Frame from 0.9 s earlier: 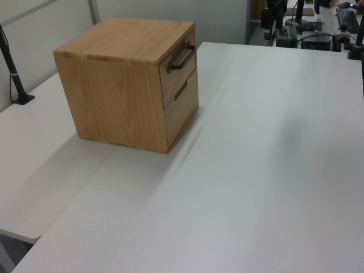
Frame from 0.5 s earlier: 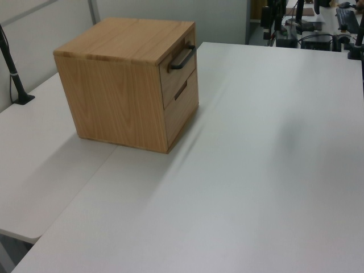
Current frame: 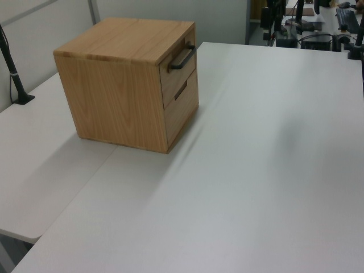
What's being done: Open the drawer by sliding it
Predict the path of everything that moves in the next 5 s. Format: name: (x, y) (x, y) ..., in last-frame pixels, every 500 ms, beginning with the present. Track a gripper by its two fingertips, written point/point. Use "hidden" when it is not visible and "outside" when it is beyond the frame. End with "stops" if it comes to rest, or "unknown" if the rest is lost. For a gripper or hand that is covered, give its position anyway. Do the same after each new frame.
wooden drawer with black handle: (142, 66) (142, 66) (142, 66) (142, 66) (142, 66) (142, 66) (143, 66) (161, 68) (189, 71) (204, 73) (206, 73)
gripper: (277, 32)/(267, 41) (274, 32)/(264, 41) (256, 36)/(239, 40) (231, 41)/(207, 31) (212, 54)/(193, 43) (198, 63)/(184, 54) (190, 61)/(186, 58) (207, 62)/(203, 60) (248, 66)/(243, 65) (262, 69)/(255, 68) (282, 62)/(260, 63)

